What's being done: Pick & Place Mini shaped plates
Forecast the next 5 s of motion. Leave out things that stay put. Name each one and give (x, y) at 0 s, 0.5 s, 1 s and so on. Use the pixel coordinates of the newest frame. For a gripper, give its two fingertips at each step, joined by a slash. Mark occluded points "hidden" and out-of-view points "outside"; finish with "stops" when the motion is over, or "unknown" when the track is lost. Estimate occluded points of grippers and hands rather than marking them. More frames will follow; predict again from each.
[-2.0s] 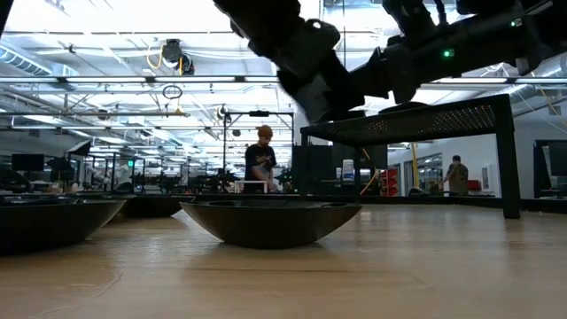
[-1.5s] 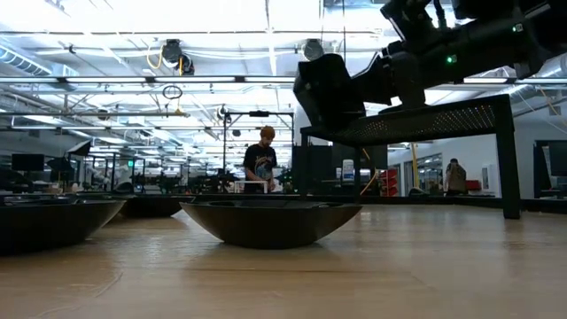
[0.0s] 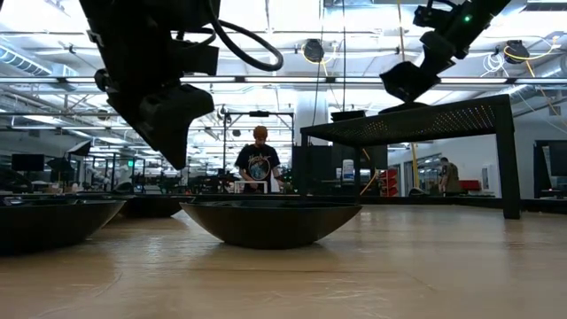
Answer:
black mini plate: (408, 82) (407, 92) (406, 103) (406, 109) stops
black mini plate: (78, 206) (78, 206) (78, 206) (78, 206) (80, 206) (127, 159) (223, 79) (293, 59) (296, 56) (299, 58) (312, 53)
black mini plate: (149, 206) (149, 206) (149, 206) (149, 206) (149, 206) (163, 206) (184, 207) stops
black mini plate: (55, 214) (55, 214) (55, 214) (55, 214) (55, 214) (60, 214) (67, 214) stops
robot's left gripper: (155, 147)/(174, 165) (152, 145)/(171, 163) (118, 110)/(137, 121) (42, 191)/(80, 190) (52, 208)/(81, 206) (97, 164)/(97, 164) (228, 42)/(229, 42) (278, 49)/(278, 49) (277, 49)/(277, 49) (278, 49)/(279, 49) (286, 46)/(287, 46)
robot's right gripper: (414, 82)/(414, 82) (408, 78)/(413, 79) (403, 73)/(404, 78) (401, 72)/(401, 78) (401, 75)/(401, 81) (399, 69)/(399, 76) (395, 41)/(385, 53) (352, 56)/(351, 68) (331, 66)/(333, 81) (332, 55)/(332, 72) (331, 59)/(331, 62)

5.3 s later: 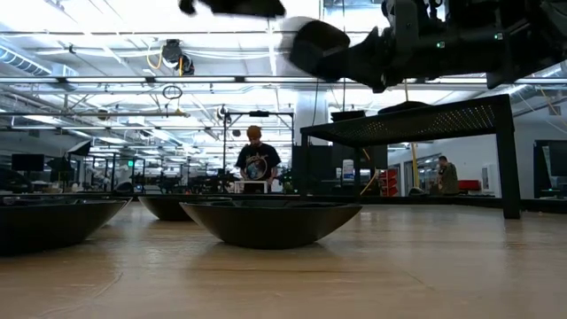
black mini plate: (319, 50) (367, 47) (423, 83) (437, 87) (435, 94) (439, 99) stops
black mini plate: (184, 207) (184, 207) (184, 207) (184, 207) (184, 207) (184, 207) (184, 207) (187, 207) (192, 209) (193, 212) (219, 170)
robot's left gripper: (276, 11)/(283, 9) outside (238, 41)/(257, 37) (250, 57)/(265, 53) (247, 61)/(263, 57) (245, 67)/(260, 63) (188, 137)/(203, 136) (167, 204)/(178, 210) (175, 211)/(186, 215) (183, 216)/(191, 217) (203, 189)/(203, 189)
robot's right gripper: (331, 61)/(331, 61) (385, 52)/(385, 53) (432, 79)/(432, 79) (447, 87)/(447, 87) (446, 82)/(449, 86) (437, 38)/(438, 45) outside outside outside stops

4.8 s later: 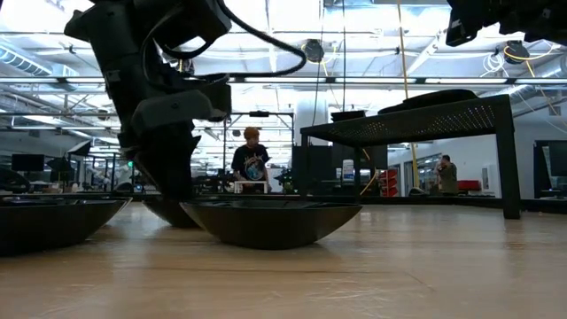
black mini plate: (194, 212) (255, 108) (277, 79) (280, 76) (280, 76) (305, 60) (378, 58) (427, 71) (439, 83) (439, 92) (439, 99)
robot's left gripper: (189, 215)/(190, 215) (248, 92)/(248, 92) (266, 66)/(266, 66) (266, 66)/(266, 66) (266, 66)/(267, 66) (268, 59)/(276, 54) (256, 57)/(274, 30) (251, 66)/(267, 45) (249, 67)/(265, 47) (197, 102)/(208, 87) (56, 196)/(76, 196)
robot's right gripper: outside outside (344, 47)/(342, 55) (312, 47)/(314, 54) (311, 54)/(311, 58) (316, 50)/(316, 50) (387, 31)/(387, 31) (432, 54)/(432, 54) (438, 64)/(438, 64) (425, 30)/(423, 36) (418, 20)/(412, 28)

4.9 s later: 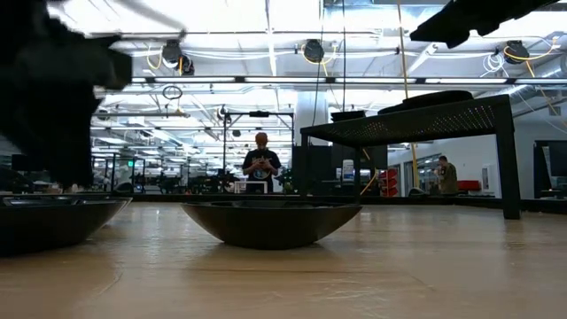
black mini plate: (67, 214) (68, 215) (103, 193) (250, 108) (304, 125) (319, 108) (335, 105) (344, 94) (378, 76) (415, 66) (426, 79)
robot's left gripper: (71, 185)/(87, 184) (18, 220)/(51, 218) (63, 209)/(63, 209) (258, 94)/(258, 94) (302, 106)/(302, 106) (316, 88)/(316, 89) (330, 80)/(331, 82) outside (182, 76)/(188, 76) (97, 163)/(120, 173) (103, 165)/(122, 174)
robot's right gripper: (420, 24)/(414, 32) (417, 17)/(411, 26) (411, 11)/(406, 20) (377, 36)/(371, 42) (354, 61)/(348, 65) (354, 67)/(348, 70) (351, 74)/(348, 75) (351, 72)/(350, 73) (377, 55)/(377, 55) (428, 57)/(428, 57) (434, 67)/(435, 67)

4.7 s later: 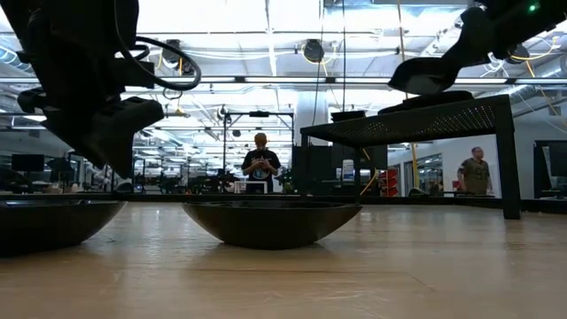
black mini plate: (423, 76) (427, 81) (431, 88) (435, 97) stops
black mini plate: (35, 227) (35, 227) (35, 227) (35, 227) (33, 230) (32, 230) (29, 229) (47, 216) (115, 159) (206, 80) (253, 53)
robot's left gripper: (101, 165)/(122, 175) (103, 165)/(122, 174) (97, 168)/(114, 178) (59, 198)/(65, 202) (32, 206)/(40, 202) (46, 188)/(49, 179) (22, 224)/(24, 217) (59, 216)/(59, 216) (211, 108)/(211, 108) (266, 19)/(266, 19) (235, 30)/(235, 30)
robot's right gripper: (433, 65)/(433, 65) (432, 66)/(434, 66) (419, 41)/(423, 43) (417, 36)/(418, 40) (415, 41)/(415, 45) (415, 41)/(415, 44) (415, 41)/(415, 44) (414, 40)/(415, 44) (377, 21)/(373, 28) (331, 41)/(331, 49) (327, 53)/(328, 60)

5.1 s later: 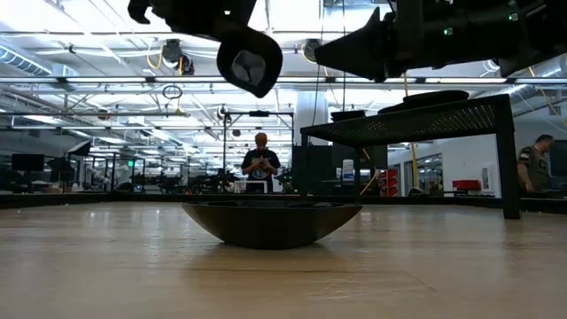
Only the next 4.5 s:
black mini plate: (250, 63) (281, 49) (287, 53) (304, 65) (356, 53) (427, 63) (439, 75) (436, 94) stops
robot's left gripper: (233, 39)/(233, 39) (265, 27)/(265, 27) (270, 32)/(270, 32) outside (267, 29)/(289, 4) (240, 98)/(258, 87) (247, 100)/(263, 90) (246, 102)/(262, 91) (213, 153)/(224, 140) (222, 230)/(229, 221)
robot's right gripper: (327, 50)/(328, 58) (323, 40)/(323, 50) (322, 48)/(323, 53) (322, 65)/(322, 65) (359, 47)/(359, 47) (421, 61)/(421, 61) (430, 66)/(430, 66) (419, 61)/(416, 61) (388, 60)/(383, 64) (384, 52)/(377, 56)

